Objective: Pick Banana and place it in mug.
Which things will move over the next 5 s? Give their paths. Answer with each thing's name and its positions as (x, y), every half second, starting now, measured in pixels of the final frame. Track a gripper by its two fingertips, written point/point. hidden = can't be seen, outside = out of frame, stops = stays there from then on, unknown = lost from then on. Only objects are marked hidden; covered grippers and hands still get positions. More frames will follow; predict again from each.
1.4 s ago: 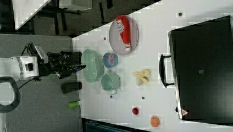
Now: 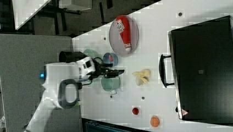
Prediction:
peeled yellow toy banana: (142, 76) (142, 76) (142, 76) (141, 77) (122, 70) (103, 66) (94, 72) (85, 77) (85, 81) (101, 83) (106, 83)
black robot gripper: (124, 71)/(112, 65) (141, 79)/(134, 74) (146, 82)/(141, 77) (147, 81)/(143, 78) (129, 74)/(125, 71) (111, 70)/(107, 68) (102, 76)/(98, 73) (92, 81)/(89, 79) (91, 85)/(88, 83) (106, 88)/(102, 85) (96, 84)/(90, 79)

